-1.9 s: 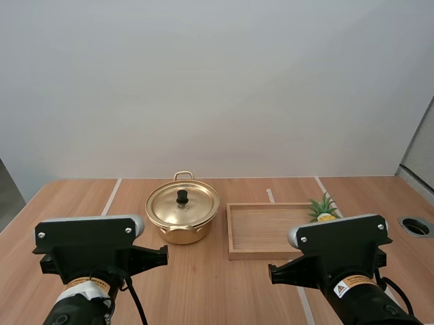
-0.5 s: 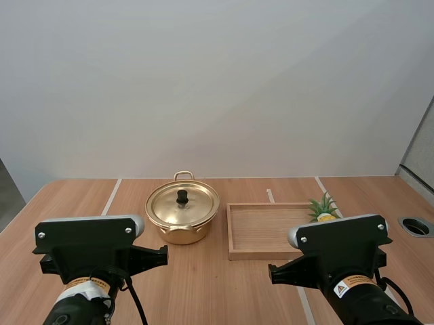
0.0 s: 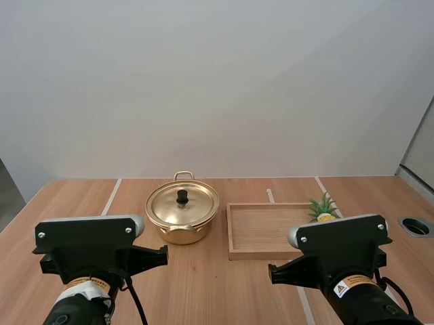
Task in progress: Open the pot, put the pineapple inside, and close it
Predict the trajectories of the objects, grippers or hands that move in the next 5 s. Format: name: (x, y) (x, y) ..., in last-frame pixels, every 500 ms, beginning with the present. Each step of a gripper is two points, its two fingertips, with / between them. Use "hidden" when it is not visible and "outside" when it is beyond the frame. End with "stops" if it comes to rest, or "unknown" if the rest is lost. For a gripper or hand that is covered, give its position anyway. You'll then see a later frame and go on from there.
left gripper: (114, 225)/(108, 225) (114, 225)/(108, 225) (112, 215)/(106, 215) (107, 165)/(100, 165) (57, 60)/(45, 60) outside outside outside (147, 85)/(142, 85) (156, 100)/(150, 99) (169, 113)/(152, 110)
right gripper: (309, 237)/(314, 236) (309, 234)/(315, 233) (313, 220)/(319, 219) (323, 158)/(331, 158) (351, 95)/(360, 95) (357, 63)/(367, 62) (351, 54)/(361, 51) (345, 54)/(354, 51) (338, 68)/(347, 65) (337, 71)/(346, 68) (336, 73)/(345, 70)

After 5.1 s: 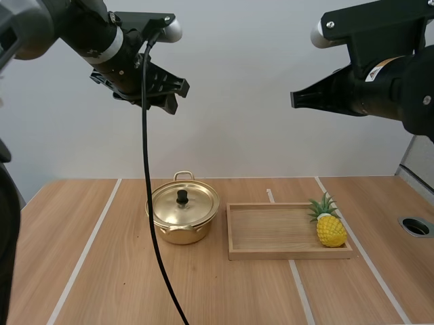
gold pot lid with black knob: (182, 202) (182, 202) (182, 202) (182, 202) (182, 202) (182, 202) (182, 202) (182, 202) (183, 203) (184, 203) (182, 169)
left gripper: (174, 114)/(146, 110) (181, 130)/(145, 123) (186, 164)/(154, 159) (190, 187)/(162, 182) (190, 192)/(163, 188) (192, 198)/(165, 194) (193, 201)/(166, 196) (193, 202)/(167, 197) (189, 202)/(171, 198) (187, 202)/(177, 200) (185, 167)/(178, 165)
right gripper: (336, 73)/(345, 70) (336, 76)/(345, 73) (336, 81)/(344, 78) (336, 84)/(344, 81) (335, 88)/(344, 85) stops

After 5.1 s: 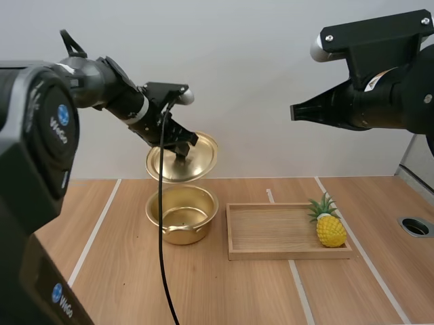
gold pot lid with black knob: (182, 157) (161, 78) (138, 13) (121, 3) stops
left gripper: (185, 155)/(178, 153) (166, 76)/(157, 74) (144, 7)/(133, 5) outside outside outside outside outside outside outside outside
right gripper: (336, 89)/(344, 87) (336, 89)/(344, 87) (336, 89)/(344, 87) (338, 88)/(347, 85) (332, 112)/(340, 109) (330, 134)/(337, 131) (331, 159)/(339, 157) (327, 185)/(339, 183) (321, 199)/(340, 196) (314, 214)/(341, 209) (315, 223)/(344, 217)

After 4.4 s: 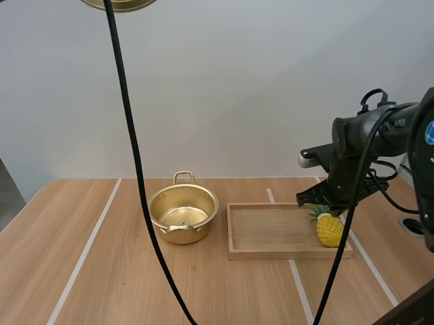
toy pineapple: (328, 223) (328, 223) (329, 223) (329, 223) (329, 223) (328, 223) (323, 185) (331, 123) (339, 88) (307, 79) (270, 98)
right gripper: (314, 212)/(341, 208) (315, 221)/(343, 216) (316, 230)/(345, 224) (317, 240)/(347, 232) (314, 238)/(345, 231) (314, 237)/(343, 230) (309, 196)/(339, 191) (313, 130)/(347, 127) (317, 92)/(355, 89) (288, 85)/(324, 81) (255, 104)/(287, 99)

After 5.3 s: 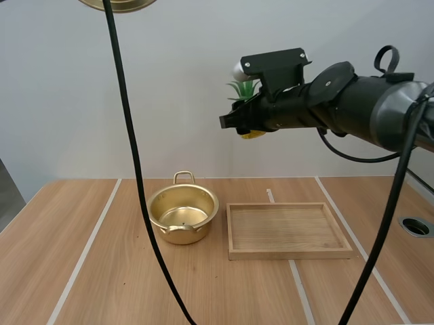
toy pineapple: (250, 112) (203, 139) (190, 169) (189, 184) (189, 198) (188, 205) (187, 207) (186, 209) (185, 209) (177, 207) (175, 207)
right gripper: (236, 118)/(267, 111) (191, 149)/(218, 139) (180, 179)/(204, 169) (180, 194)/(203, 183) (180, 208)/(202, 198) (179, 215)/(202, 205) (179, 217)/(201, 207) (178, 219)/(201, 207) (174, 215)/(202, 202) (164, 185)/(195, 172) (165, 144)/(201, 132)

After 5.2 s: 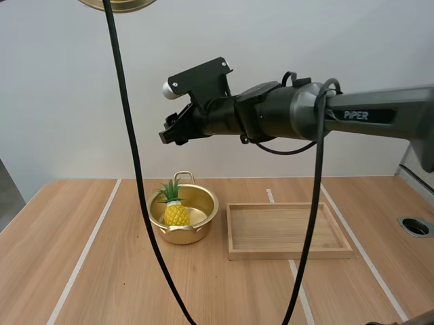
gold pot lid with black knob: (118, 1) (118, 1) (118, 1) (118, 1) (118, 1) (118, 1) (118, 1) (118, 1) (133, 6) (164, 70) (175, 133)
left gripper: outside outside outside outside outside outside outside outside outside (175, 83)/(165, 81) (179, 130)/(170, 128)
right gripper: (167, 127)/(205, 115) (210, 91)/(250, 81) (260, 68)/(286, 60) (284, 80)/(310, 75) (307, 92)/(334, 89) (323, 104)/(352, 102) (324, 125)/(354, 123) (325, 154)/(356, 153) (325, 160)/(356, 158) stops

